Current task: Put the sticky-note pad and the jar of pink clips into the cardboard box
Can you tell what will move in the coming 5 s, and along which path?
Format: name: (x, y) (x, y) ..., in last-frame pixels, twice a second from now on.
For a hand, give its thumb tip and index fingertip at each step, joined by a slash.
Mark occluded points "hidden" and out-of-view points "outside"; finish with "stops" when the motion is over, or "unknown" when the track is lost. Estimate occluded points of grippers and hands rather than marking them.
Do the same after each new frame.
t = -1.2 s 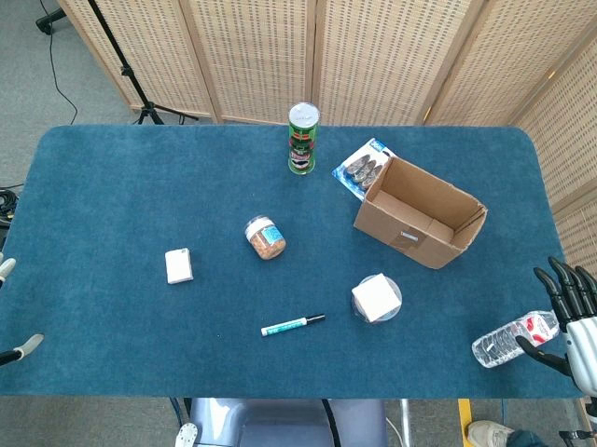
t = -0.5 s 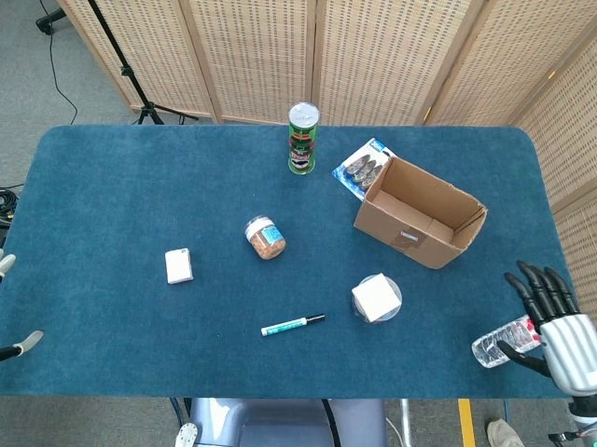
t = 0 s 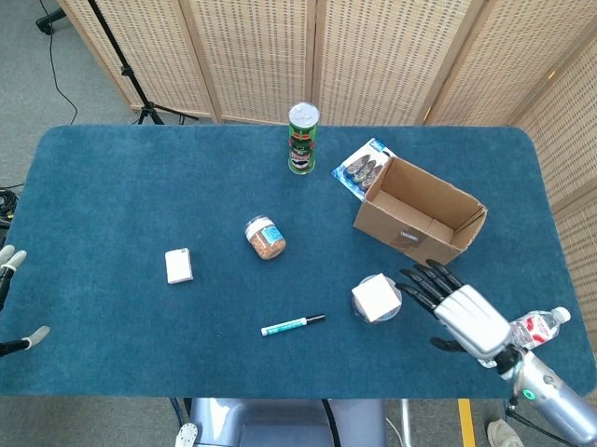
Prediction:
white sticky-note pad: (376, 297) (376, 297) (375, 297) (373, 297) (380, 276) (411, 220) (429, 194) (413, 204) (388, 214) stops
right robot hand: (432, 341)/(396, 285) (391, 327)/(354, 275) (376, 325)/(345, 281) (373, 318)/(351, 282) (380, 299)/(358, 260) (406, 244)/(390, 201) (421, 218)/(410, 174) (422, 221)/(409, 170) (421, 247)/(396, 183) (416, 309)/(374, 255) (396, 322)/(351, 275)

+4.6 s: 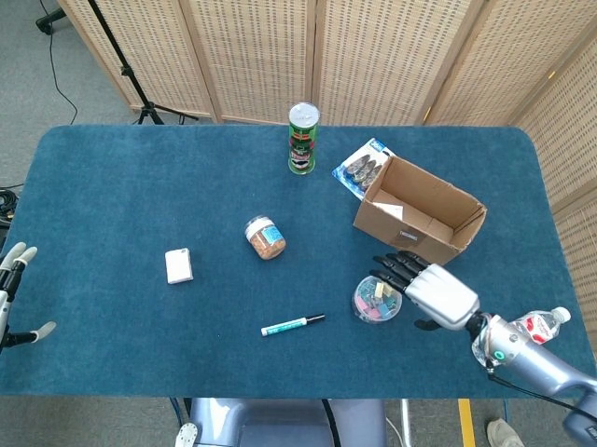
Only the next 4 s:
clear jar of pink and pastel clips: (377, 299) (377, 299) (372, 295) (366, 291) (384, 215) (398, 188) (408, 196) (418, 207) (426, 220)
right robot hand: (415, 323)/(370, 272) (391, 321)/(346, 276) (383, 316)/(350, 277) (380, 314)/(346, 274) (395, 241)/(371, 190) (406, 213)/(387, 161) (415, 219)/(396, 169) (423, 230)/(404, 182) (434, 230)/(412, 169)

